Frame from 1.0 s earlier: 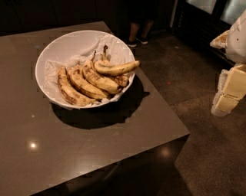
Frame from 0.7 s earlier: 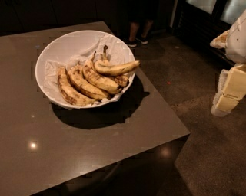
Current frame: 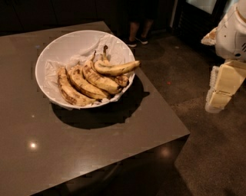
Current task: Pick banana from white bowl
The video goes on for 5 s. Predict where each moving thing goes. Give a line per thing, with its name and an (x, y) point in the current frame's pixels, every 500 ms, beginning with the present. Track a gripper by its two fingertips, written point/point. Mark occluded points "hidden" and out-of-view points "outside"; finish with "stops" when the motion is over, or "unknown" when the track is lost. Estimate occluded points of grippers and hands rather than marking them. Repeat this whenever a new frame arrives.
robot gripper with cream fingers: (212, 111)/(202, 42) (203, 107)/(191, 39) (190, 101)/(180, 38) (171, 89)/(159, 32) (163, 83)/(151, 28) (145, 71)/(138, 32) (130, 64)/(126, 35) (120, 63)/(117, 39) (114, 68)/(113, 44) (113, 70)/(114, 48) (113, 72)/(114, 51)

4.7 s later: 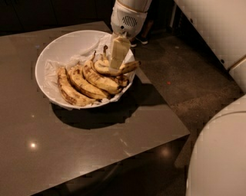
yellow banana with brown streaks: (116, 69) (116, 69) (116, 69) (116, 68) (115, 68) (115, 66) (115, 64) (116, 62) (117, 60) (122, 64) (128, 70)
robot gripper with cream fingers: (114, 70)/(114, 48) (113, 73)/(114, 52) (114, 75)/(114, 55) (114, 77)/(115, 58) (115, 77)/(115, 61) (115, 76)/(116, 62) (118, 73)/(117, 60) (121, 70)/(119, 57) (124, 67)/(121, 55) (132, 73)/(127, 58) (140, 81)/(133, 64)

